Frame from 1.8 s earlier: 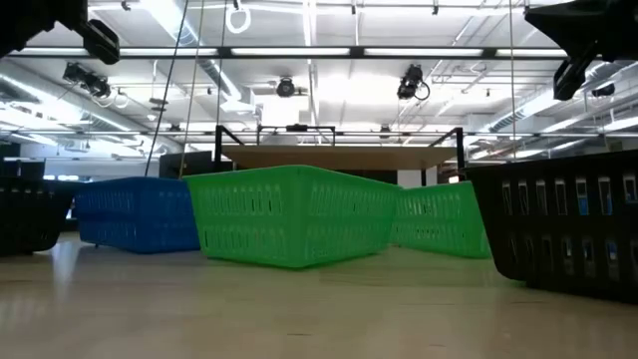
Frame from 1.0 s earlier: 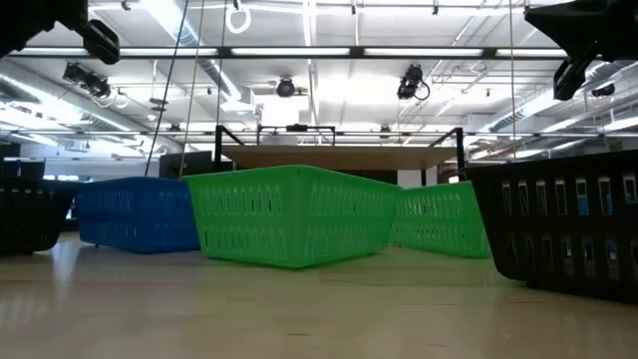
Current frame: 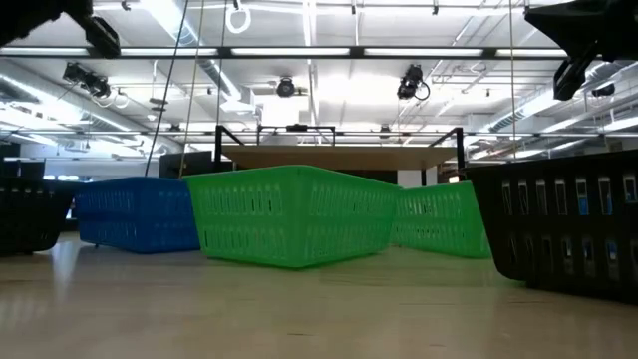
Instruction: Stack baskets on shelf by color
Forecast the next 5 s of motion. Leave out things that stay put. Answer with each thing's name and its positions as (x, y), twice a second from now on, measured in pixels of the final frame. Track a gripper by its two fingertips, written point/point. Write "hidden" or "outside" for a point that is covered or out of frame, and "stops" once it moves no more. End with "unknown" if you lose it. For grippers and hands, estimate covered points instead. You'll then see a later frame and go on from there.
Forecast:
robot's left gripper: outside outside outside outside (224, 18)/(232, 3) (232, 12)/outside (238, 23)/(250, 4) (241, 21)/(254, 2) (239, 23)/(250, 4) (239, 23)/(250, 5) (230, 30)/(239, 13)
robot's right gripper: (527, 16)/(526, 17) (524, 20)/(523, 21) outside outside outside outside/(416, 0) outside outside (511, 56)/(514, 63) (577, 93)/(595, 111) outside

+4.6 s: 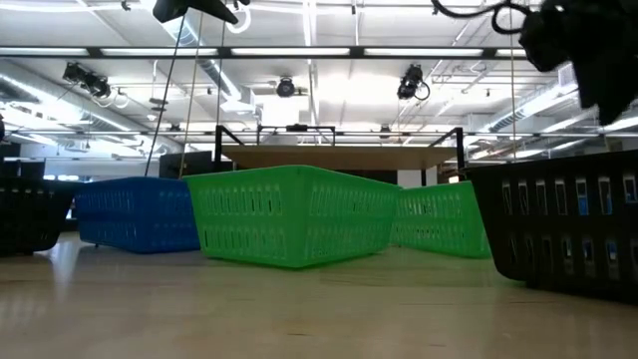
blue plastic basket: (610, 225) (610, 225) (610, 225) (562, 160) (513, 94) (467, 52) (428, 100) (405, 131) (406, 133) (409, 134) (412, 132)
robot's left gripper: (239, 23)/(250, 5) (225, 35)/(234, 20) (206, 50)/(218, 38) (202, 51)/(215, 37) (199, 48)/(211, 32) (212, 42)/(221, 26) (221, 29)/(229, 10) (220, 28)/(228, 7) (224, 25)/(233, 5) stops
robot's right gripper: (591, 109)/(610, 125) outside outside outside outside (452, 49)/(452, 49) (401, 118)/(401, 118) (406, 140)/(406, 140) (409, 142)/(408, 142) (419, 144)/(418, 144) (418, 114)/(418, 116)

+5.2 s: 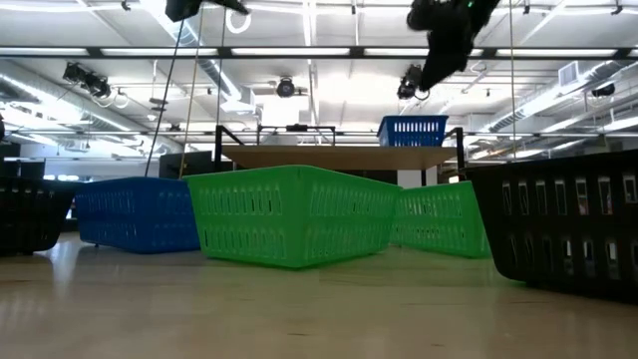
green plastic basket: (293, 215) (293, 215) (293, 215) (293, 215) (293, 215) (288, 204) (318, 108) (345, 35) (344, 65) (346, 105) (340, 120)
robot's left gripper: (252, 14)/outside (309, 13)/outside outside (270, 14)/outside (260, 202)/(202, 208) (246, 240)/(232, 241) (299, 103)/(299, 103) (346, 28)/(346, 27) (345, 76)/(345, 76) (349, 108)/(349, 108) (344, 122)/(344, 122)
robot's right gripper: (419, 85)/(421, 90) (467, 17)/(459, 38) (501, 27)/(484, 53) (542, 33)/(526, 66) (544, 30)/(541, 63) (554, 16)/(555, 52) (553, 8)/(551, 45) outside (459, 1)/(461, 22) (453, 8)/(457, 28) (454, 2)/(457, 24)

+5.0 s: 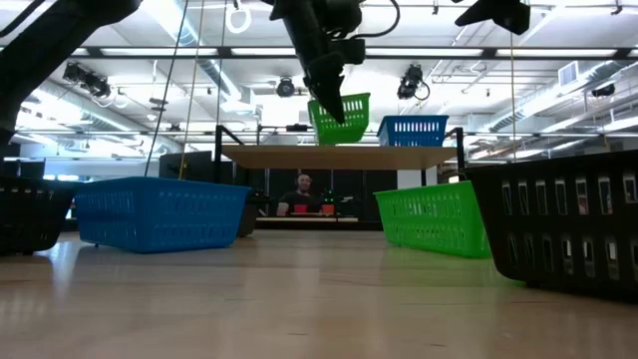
robot's left gripper: (344, 122)/(344, 122) (345, 121)/(347, 120) (330, 60)/(333, 53) outside outside (256, 11)/(258, 5) outside (172, 91)/(197, 89) (243, 144)/(270, 144) (239, 185)/(264, 190) (223, 224)/(245, 229)
robot's right gripper: (454, 2)/(457, 24) (455, 4)/(458, 25) outside/(457, 6) outside outside/(463, 3) outside/(445, 19) outside outside/(458, 1) outside/(461, 14) (468, 7)/(469, 32) (473, 12)/(475, 36)

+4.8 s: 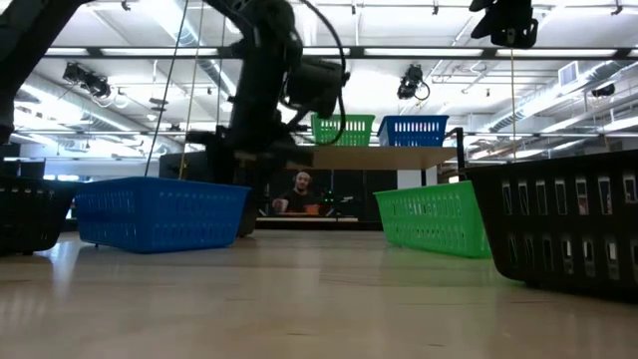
black plastic basket: (207, 215) (207, 215) (178, 151) (187, 81) (244, 44) (269, 95) (266, 114) (268, 127) (271, 130) (266, 131) (266, 131)
blue plastic basket: (159, 214) (159, 214) (143, 214) (133, 214) stops
black plastic basket: (30, 215) (30, 215) (21, 215) (15, 215) stops
robot's left gripper: (223, 208)/(245, 215) (229, 225)/(237, 227) (213, 159)/(213, 159) (189, 62)/(190, 62) (234, 33)/(234, 33) (247, 102)/(247, 102) (252, 108)/(252, 108) (246, 127)/(246, 126) stops
robot's right gripper: (473, 12)/(475, 36) (474, 12)/(475, 36) (477, 13)/(475, 37) (475, 8)/(474, 31) (458, 14)/(461, 35) stops

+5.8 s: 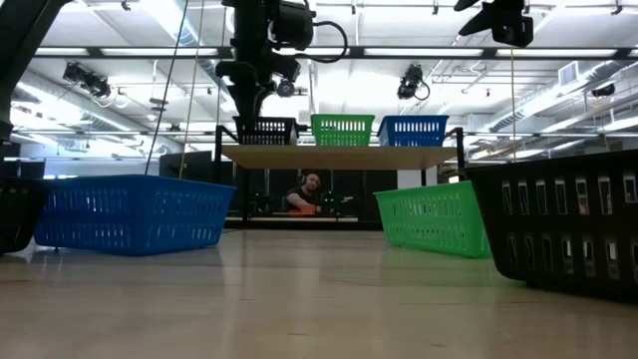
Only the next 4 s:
green plastic basket: (459, 218) (459, 218) (459, 218) (459, 218) (459, 218) (463, 212) (452, 183) (408, 114) (352, 50)
robot's left gripper: (253, 130)/(249, 130) (259, 115)/(256, 114) (274, 51)/(274, 46) outside (210, 32)/(226, 22) (182, 93)/(195, 86) (179, 125)/(198, 117) (161, 125)/(178, 119) (151, 121)/(169, 114)
robot's right gripper: (457, 12)/(461, 34) (457, 11)/(461, 34) outside/(473, 21) (537, 51)/(515, 74) (563, 141)/(523, 154) (577, 209)/(538, 214) (544, 213)/(542, 213) (415, 24)/(415, 24) (366, 48)/(366, 48)

